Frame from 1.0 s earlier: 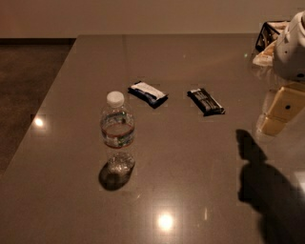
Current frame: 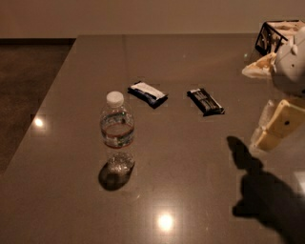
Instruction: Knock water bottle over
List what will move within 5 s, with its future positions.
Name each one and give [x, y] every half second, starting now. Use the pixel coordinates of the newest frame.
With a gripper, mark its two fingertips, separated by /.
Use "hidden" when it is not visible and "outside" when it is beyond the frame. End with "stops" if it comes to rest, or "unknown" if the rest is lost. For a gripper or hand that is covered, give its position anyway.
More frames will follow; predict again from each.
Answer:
clear plastic water bottle: [118, 133] [118, 133] [118, 133] [118, 133] [118, 133] [118, 133] [118, 131] [131, 119] [153, 104] [176, 106] [198, 108]
robot gripper: [254, 151]/[242, 72] [220, 165]/[211, 80] [186, 179]/[181, 89] [159, 173]/[160, 89] [131, 168]/[138, 90] [110, 159]/[122, 92] [101, 146]/[116, 98] [113, 131]/[126, 94] [135, 114]/[145, 87] [160, 118]/[167, 92] [185, 122]/[188, 97]

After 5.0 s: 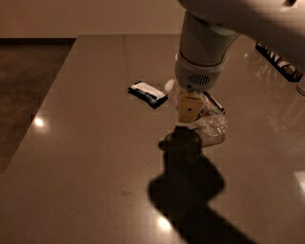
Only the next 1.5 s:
clear plastic water bottle: [198, 108] [203, 114] [207, 129] [209, 140]
robot gripper: [185, 122]/[188, 97] [191, 131]/[192, 106] [191, 154]/[191, 115] [191, 172]/[190, 120]

